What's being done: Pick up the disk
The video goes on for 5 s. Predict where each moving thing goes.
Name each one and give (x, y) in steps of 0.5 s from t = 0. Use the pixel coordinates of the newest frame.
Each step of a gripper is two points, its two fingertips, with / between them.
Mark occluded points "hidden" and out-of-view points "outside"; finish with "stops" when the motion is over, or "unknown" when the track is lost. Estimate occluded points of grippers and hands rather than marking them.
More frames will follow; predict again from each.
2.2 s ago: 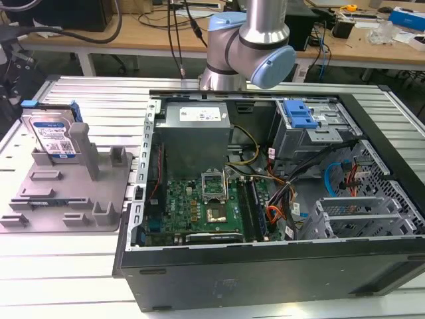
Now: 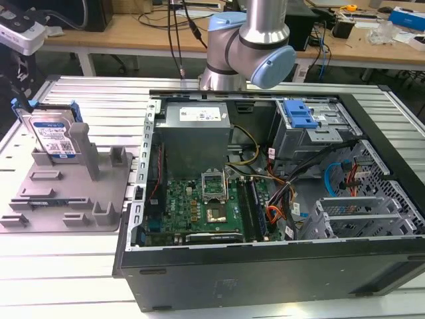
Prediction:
black two-finger gripper: (31, 111)/(0, 120) (29, 112)/(0, 123) (28, 113)/(2, 128) (28, 113)/(6, 131) (29, 114)/(11, 133) (29, 112)/(13, 131) (30, 110)/(14, 128) (34, 105)/(18, 123) (38, 100)/(24, 117) (42, 94)/(28, 110) (39, 91)/(24, 106)

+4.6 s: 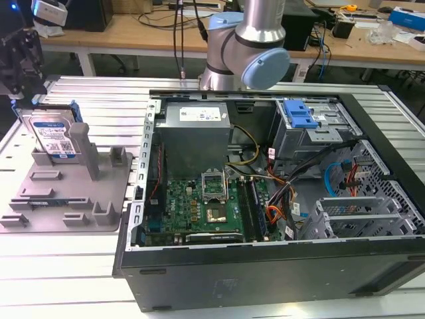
black two-finger gripper: (43, 93)/(29, 108) (37, 91)/(23, 105) (34, 90)/(21, 105) (33, 91)/(19, 106) (33, 92)/(20, 106) (34, 93)/(20, 107) (35, 96)/(21, 110) (37, 99)/(23, 113) (39, 102)/(25, 116) (40, 104)/(27, 118) (41, 107)/(28, 121)

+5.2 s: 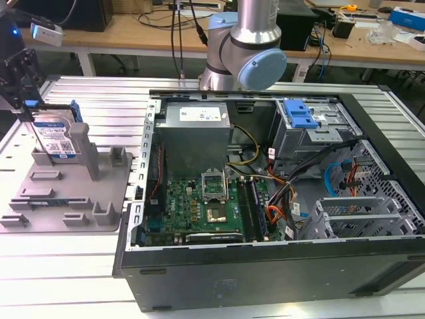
hard disk in blue caddy: (53, 132) (53, 132) (53, 132) (53, 132) (53, 132) (53, 132) (53, 132) (52, 130) (50, 125) (44, 114) (38, 100)
black two-finger gripper: (41, 108)/(29, 122) (41, 110)/(29, 123) (41, 112)/(30, 124) (41, 114)/(30, 125) (39, 117)/(31, 125) (37, 118)/(32, 124) (37, 118)/(32, 124) (36, 116)/(31, 122) (33, 110)/(27, 117) (25, 95)/(21, 102) (17, 78)/(14, 85)

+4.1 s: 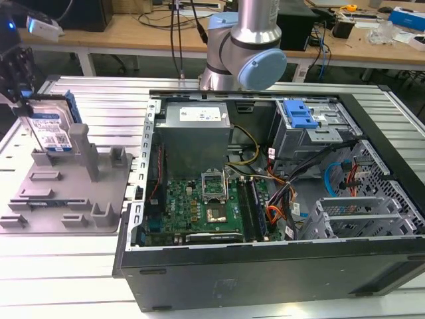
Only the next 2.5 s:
hard disk in blue caddy: (49, 124) (43, 111) (37, 97) (31, 84) (24, 69) (17, 51)
black two-finger gripper: (32, 109)/(27, 116) (23, 92)/(20, 98) (15, 75)/(13, 81) (7, 58)/(6, 64) (0, 40)/(0, 46) (0, 18)/(0, 25)

